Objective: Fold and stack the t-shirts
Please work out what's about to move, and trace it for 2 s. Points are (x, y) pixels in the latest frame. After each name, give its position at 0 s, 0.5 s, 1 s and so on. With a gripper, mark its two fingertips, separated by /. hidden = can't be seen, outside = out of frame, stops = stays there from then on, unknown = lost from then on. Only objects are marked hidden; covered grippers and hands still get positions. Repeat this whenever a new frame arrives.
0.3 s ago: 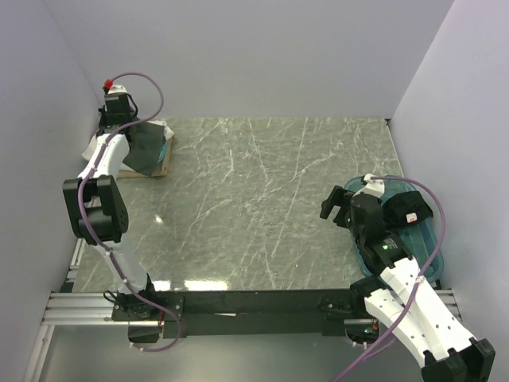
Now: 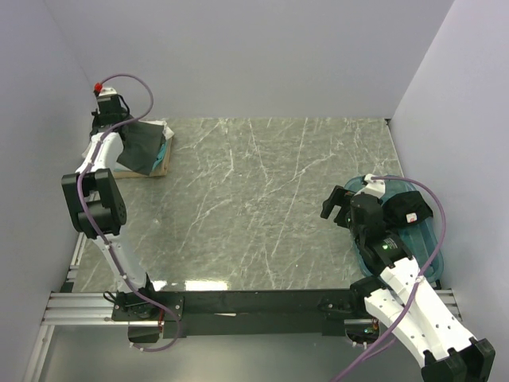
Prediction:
dark green folded t-shirt: (134, 146) (125, 146) stops
robot's left gripper: (106, 134)/(106, 134) (82, 140)/(108, 132) (82, 121)/(108, 106) (163, 137)/(187, 126) (175, 205)/(199, 192)
robot's right gripper: (325, 202)/(351, 210) (326, 203)/(351, 210) (326, 203)/(351, 210) (322, 203)/(347, 210) (311, 203)/(335, 207)

